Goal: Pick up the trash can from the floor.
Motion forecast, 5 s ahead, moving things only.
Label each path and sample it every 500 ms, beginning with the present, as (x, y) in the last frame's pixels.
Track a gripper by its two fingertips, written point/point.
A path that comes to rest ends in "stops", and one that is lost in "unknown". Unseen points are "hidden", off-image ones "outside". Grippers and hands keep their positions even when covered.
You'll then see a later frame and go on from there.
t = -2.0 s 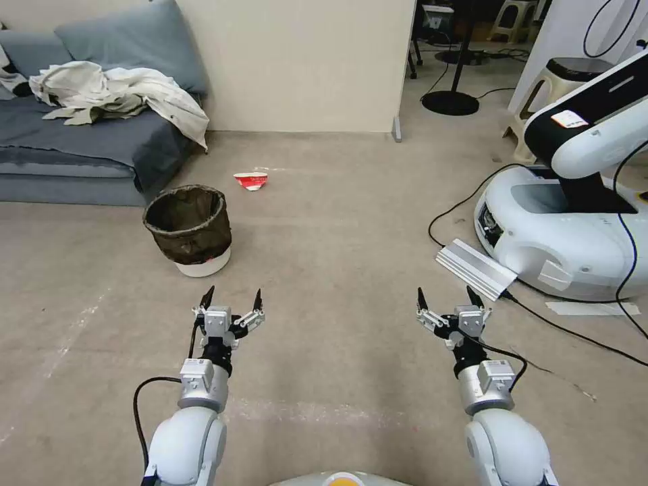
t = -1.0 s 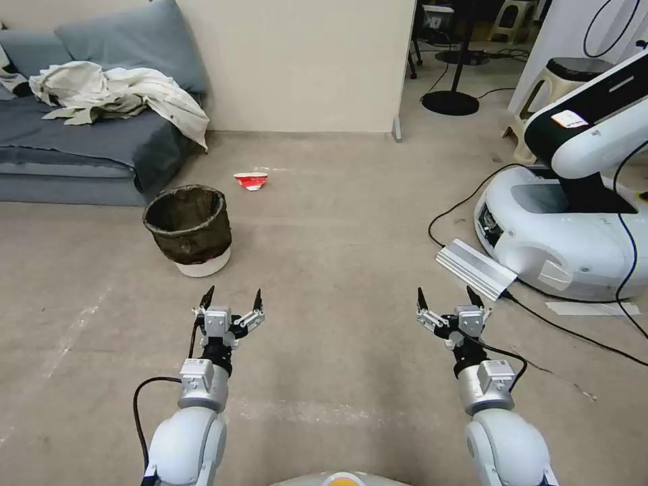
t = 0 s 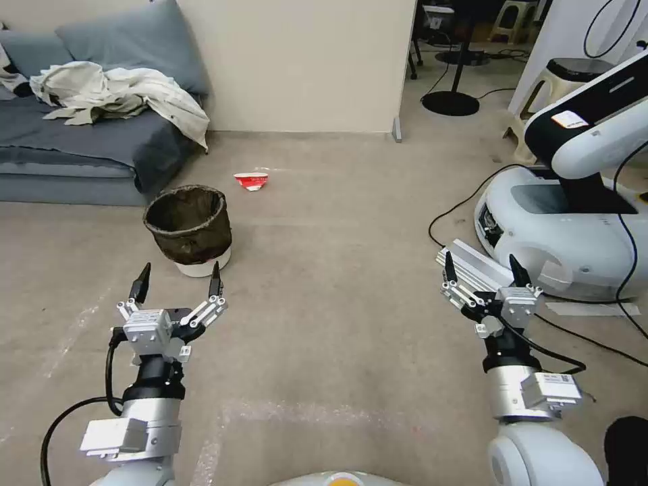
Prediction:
trash can with dark liner: (189, 230) (193, 229) (197, 228) (209, 225) (253, 215) (294, 210) (302, 219) (302, 236) (299, 256) (297, 276) (295, 293)
robot's right gripper: (513, 252)/(450, 249) (509, 255)/(447, 252) (509, 256)/(447, 253) (509, 256)/(447, 253) (509, 256)/(448, 252) (508, 256)/(447, 252) (507, 256)/(446, 253) (506, 256)/(445, 253) (503, 256)/(443, 253) stops

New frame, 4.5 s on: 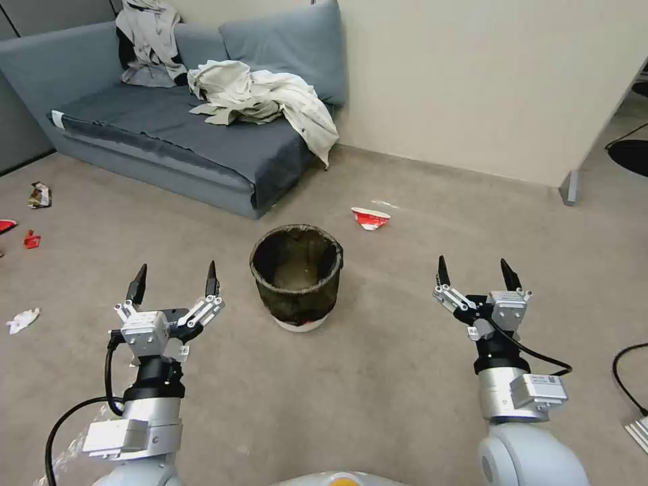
trash can with dark liner: (297, 276) (295, 293) (295, 298) stops
robot's left gripper: (147, 266)/(214, 262) (156, 265)/(219, 263) (184, 266)/(236, 267) (186, 270)/(234, 271) (193, 277)/(237, 276) (214, 269)/(257, 270) (225, 269)/(266, 270) (236, 278)/(274, 278) (235, 280)/(272, 279) (237, 285)/(269, 283) (246, 288)/(260, 287)
robot's right gripper: (504, 257)/(443, 253) (502, 260)/(442, 257) (503, 269)/(444, 265) (485, 278)/(430, 274) (478, 284)/(424, 280) (480, 285)/(426, 281) (477, 287)/(423, 284) (477, 289)/(424, 286) stops

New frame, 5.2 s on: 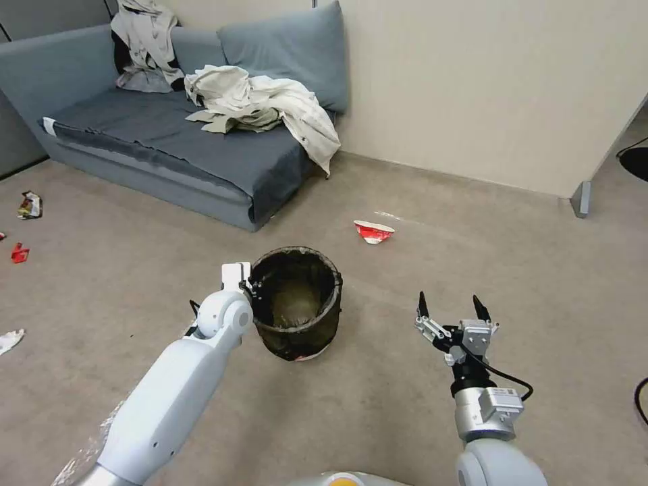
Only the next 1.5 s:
trash can with dark liner: (295, 302) (295, 298) (291, 285) (290, 271)
robot's left gripper: (250, 287)/(258, 287) (252, 287)/(255, 287) (235, 270)/(235, 270) (245, 252)/(246, 252)

